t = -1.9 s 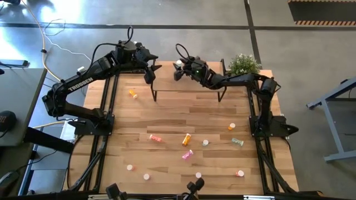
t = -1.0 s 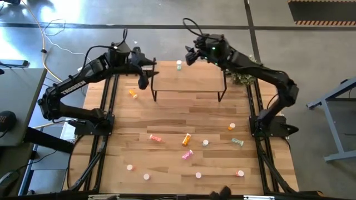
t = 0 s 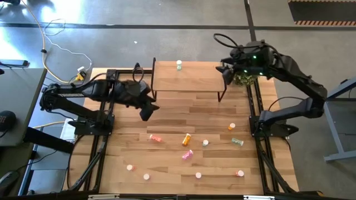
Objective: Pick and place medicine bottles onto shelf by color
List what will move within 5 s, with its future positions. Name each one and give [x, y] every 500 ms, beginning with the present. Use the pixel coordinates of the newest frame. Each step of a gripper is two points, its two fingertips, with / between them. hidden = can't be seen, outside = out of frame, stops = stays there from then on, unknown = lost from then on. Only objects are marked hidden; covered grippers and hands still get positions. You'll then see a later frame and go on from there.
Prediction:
robot's left gripper: [155, 102]/[159, 108] [146, 121]/[150, 128] [132, 147]/[133, 156] [128, 161]/[129, 170] [128, 163]/[130, 171] [128, 162]/[131, 170] [128, 163]/[131, 169] [129, 163]/[132, 169] [130, 165]/[132, 168] [130, 166]/[132, 169] [136, 161]/[138, 165]
robot's right gripper: [216, 68]/[222, 61] [222, 73]/[227, 66] stops

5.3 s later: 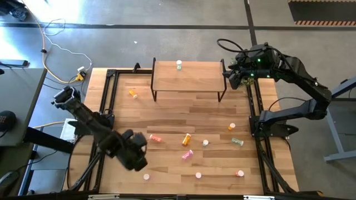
robot's left gripper: [144, 148]/[146, 151] [154, 120]/[155, 123] [156, 84]/[157, 87] [158, 64]/[159, 67] [162, 68]/[163, 71] [162, 68]/[163, 71] [161, 67]/[162, 69] [160, 66]/[163, 70] [159, 63]/[162, 69] [160, 60]/[164, 67] [155, 54]/[159, 61]
robot's right gripper: [223, 74]/[228, 68] [222, 74]/[227, 68] [219, 72]/[225, 66] [215, 70]/[222, 65] stops

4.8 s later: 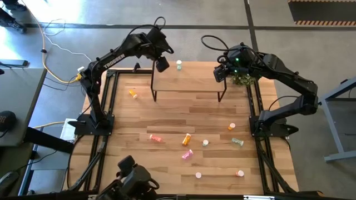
robot's left gripper: [160, 54]/[164, 61] [155, 58]/[159, 65] [149, 63]/[153, 69] [151, 61]/[155, 66] [153, 61]/[157, 66] [154, 60]/[159, 65] [150, 59]/[155, 65] [157, 66]/[162, 72] [163, 85]/[167, 90] [166, 97]/[169, 104] [165, 99]/[167, 107]
robot's right gripper: [215, 68]/[223, 63] [214, 70]/[221, 66] [214, 71]/[221, 66] [214, 71]/[221, 66] [214, 71]/[221, 66] [214, 70]/[221, 66] [214, 70]/[221, 66] [224, 79]/[230, 74] [232, 95]/[238, 92] [232, 113]/[239, 111] [230, 121]/[238, 120]

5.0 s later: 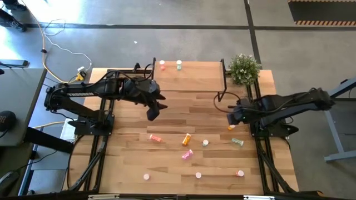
orange medicine bottle: [231, 127] [231, 127] hidden hidden hidden hidden [212, 106] [213, 81] [215, 62] hidden hidden
robot's left gripper: [165, 99]/[167, 107] [165, 101]/[167, 108] [165, 101]/[166, 109] [165, 101]/[166, 109] [165, 101]/[166, 109] [164, 95]/[166, 102] [163, 89]/[165, 97] [162, 85]/[164, 92] stops
robot's right gripper: [230, 121]/[238, 120] [230, 124]/[238, 123] [227, 126]/[235, 125] [229, 126]/[234, 125] [229, 127]/[233, 127] [220, 124]/[224, 123] [213, 107]/[216, 106] [215, 79]/[219, 78] [217, 61]/[221, 59] [215, 65]/[218, 62] [214, 69]/[216, 66]

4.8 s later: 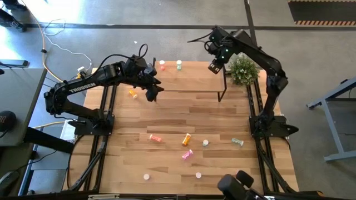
robot's left gripper: [161, 83]/[163, 89] [161, 83]/[163, 89] [161, 83]/[163, 89] [161, 83]/[163, 89] [161, 83]/[163, 89] [161, 83]/[163, 89] [159, 85]/[162, 91] [156, 98]/[158, 105] [150, 112]/[154, 117] [147, 118]/[154, 119] [151, 127]/[158, 125]
robot's right gripper: [215, 67]/[217, 65] [215, 69]/[217, 66] [215, 69]/[217, 66] [214, 69]/[217, 64] [214, 67]/[218, 63] [213, 64]/[216, 60] [210, 55]/[214, 51] [209, 58]/[214, 55] [208, 65]/[213, 61] stops

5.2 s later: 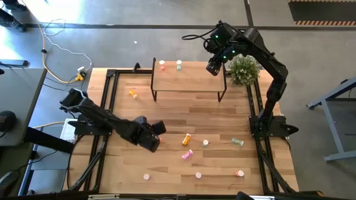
red medicine bottle: [156, 138] hidden hidden hidden [156, 138] hidden hidden hidden hidden hidden [165, 114]
robot's left gripper: [153, 132]/[159, 129] [157, 137]/[164, 136] [151, 136]/[154, 142] [150, 133]/[149, 140] [152, 134]/[150, 141] [153, 135]/[151, 141] [151, 136]/[150, 139] [149, 133]/[148, 136] [151, 122]/[150, 125] [159, 111]/[157, 113] [165, 108]/[164, 110]
robot's right gripper: [209, 65]/[212, 60] [209, 65]/[212, 60] [209, 65]/[212, 60] [208, 65]/[212, 61] [208, 65]/[213, 61] [208, 65]/[213, 61] [208, 66]/[212, 61] [202, 76]/[205, 73] [197, 88]/[200, 86] [184, 101]/[187, 99] [175, 106]/[177, 103]

